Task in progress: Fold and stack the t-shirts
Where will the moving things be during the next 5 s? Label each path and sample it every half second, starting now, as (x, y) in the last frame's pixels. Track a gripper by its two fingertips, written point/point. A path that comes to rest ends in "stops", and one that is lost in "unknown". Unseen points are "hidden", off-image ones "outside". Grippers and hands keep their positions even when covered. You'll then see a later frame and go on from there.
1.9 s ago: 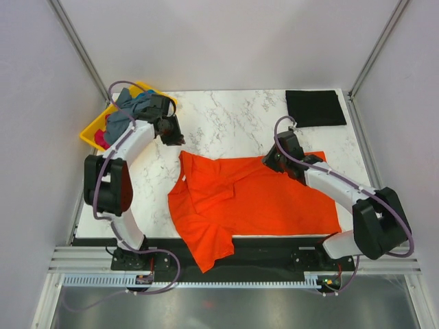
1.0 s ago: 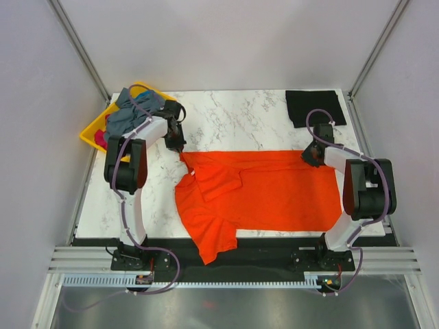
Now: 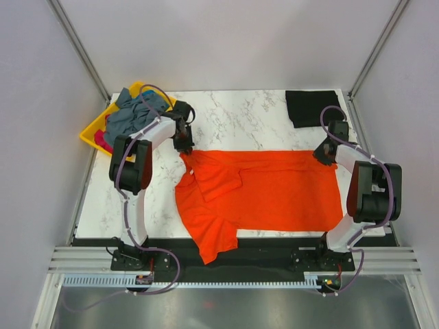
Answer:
orange t-shirt: (254, 195) (252, 188) (251, 186) (251, 186) (251, 186) (251, 186) (251, 186) (253, 185) (258, 181) (261, 176) (261, 176)
robot's left gripper: (189, 154)/(191, 153) (189, 143)/(191, 143) (187, 142)/(189, 142) (186, 152)/(194, 152) (186, 222)/(192, 220) (194, 240)/(204, 237) (200, 245)/(206, 243) (211, 225)/(211, 225) (200, 175)/(200, 175) (199, 153)/(199, 153) (202, 153)/(202, 153)
robot's right gripper: (316, 157)/(318, 159) (321, 155)/(323, 157) (326, 154)/(328, 156) (329, 137)/(333, 141) (318, 148)/(323, 154) (317, 149)/(322, 154) (317, 150)/(322, 156) (322, 168)/(327, 175) (316, 207)/(321, 214) (317, 212)/(322, 218) (318, 213)/(320, 215)

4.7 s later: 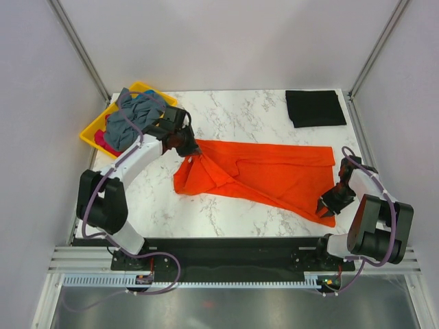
orange t-shirt: (261, 176) (261, 176) (261, 176) (261, 175) (261, 174) (261, 173) (259, 172) (258, 170) (257, 167) stops
robot's left gripper: (201, 152)/(201, 152) (201, 151)/(201, 151) (201, 151)/(201, 151) (202, 148)/(202, 148) (202, 143)/(202, 143) (203, 143)/(203, 143) (204, 145)/(204, 145) (204, 144)/(204, 144) (200, 143)/(200, 143) (198, 141)/(198, 141) (193, 145)/(193, 145)
robot's right gripper: (317, 212)/(321, 217) (319, 213)/(319, 215) (319, 214)/(319, 215) (317, 213)/(320, 217) (316, 214)/(318, 218) (318, 215)/(318, 215) (325, 203)/(325, 203) (327, 183)/(327, 183) (329, 176)/(329, 176) (327, 169)/(327, 169) (329, 158)/(331, 160)

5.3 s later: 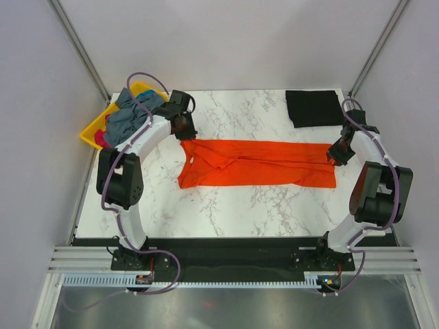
robot's left gripper: (192, 139)/(194, 138) (198, 165)/(202, 165) (197, 186)/(199, 185) (185, 176)/(189, 176) (206, 156)/(215, 154) (209, 163)/(219, 161) (218, 163)/(218, 163) (213, 160)/(213, 160) (207, 166)/(207, 166) (203, 166)/(203, 166) (202, 161)/(209, 160)
robot's right gripper: (330, 162)/(333, 164) (328, 178)/(332, 183) (333, 186)/(338, 190) (339, 184)/(343, 188) (330, 168)/(333, 173) (327, 164)/(331, 168) (327, 164)/(330, 169) (327, 170)/(331, 175) (329, 188)/(332, 193) (336, 191)/(336, 191) (333, 188)/(337, 192)

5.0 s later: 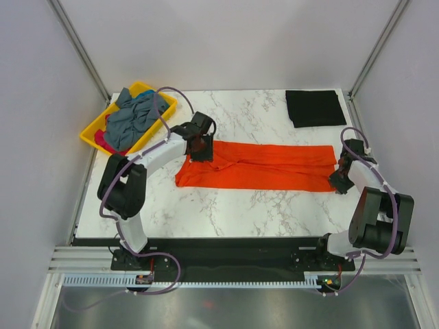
robot's left gripper: (204, 161)/(212, 161) (216, 167)/(226, 168) (217, 165)/(225, 167) (221, 161)/(221, 161) (223, 156)/(223, 156) (223, 152)/(223, 152) (222, 152)/(222, 152) (224, 150)/(224, 150) stops
robot's right gripper: (333, 188)/(337, 192) (324, 173)/(330, 181) (320, 167)/(326, 175) (319, 168)/(324, 177) (321, 171)/(326, 179) (324, 168)/(327, 173) (326, 162)/(330, 167) (330, 164)/(332, 166) (337, 168)/(340, 173) (333, 182)/(333, 182) (334, 190)/(334, 190)

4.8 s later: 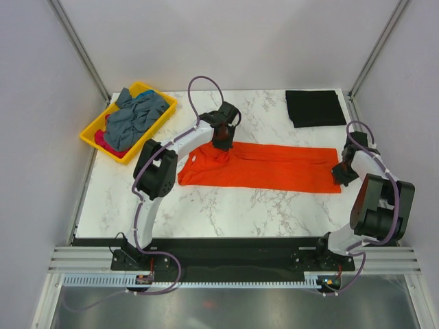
robot's left gripper: (227, 150)/(227, 150) (228, 151)/(228, 151) (218, 146)/(222, 146) (197, 179)/(198, 179) (192, 177)/(195, 178) (192, 164)/(197, 165) (198, 154)/(202, 154) (207, 155)/(210, 155) (204, 159)/(207, 158) stops
robot's right gripper: (337, 183)/(337, 183) (337, 184)/(337, 184) (337, 193)/(337, 193) (343, 198)/(343, 198) (345, 199)/(345, 199) (344, 193)/(345, 195) (308, 160)/(315, 165) (245, 148)/(251, 148) (232, 150)/(238, 147) (231, 153)/(237, 150) (237, 149)/(237, 149)

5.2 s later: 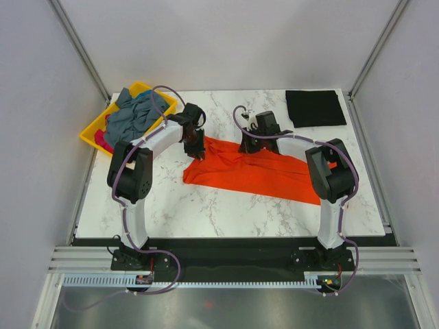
robot's left gripper: (201, 159)/(204, 158) (196, 159)/(199, 159) (196, 159)/(200, 159) (190, 179)/(194, 179) (186, 171)/(191, 170) (199, 169)/(199, 169) (194, 175)/(194, 175) (191, 173)/(191, 173) (199, 152)/(200, 152) (205, 146)/(206, 146) (211, 133)/(211, 133)
robot's right gripper: (240, 150)/(240, 150) (248, 148)/(248, 148) (250, 145)/(254, 145) (251, 149)/(255, 149) (260, 159)/(264, 159) (285, 166)/(286, 166) (308, 184)/(308, 184) (313, 183)/(313, 183) (313, 172)/(315, 173) (314, 160)/(316, 161) (318, 147)/(320, 149)

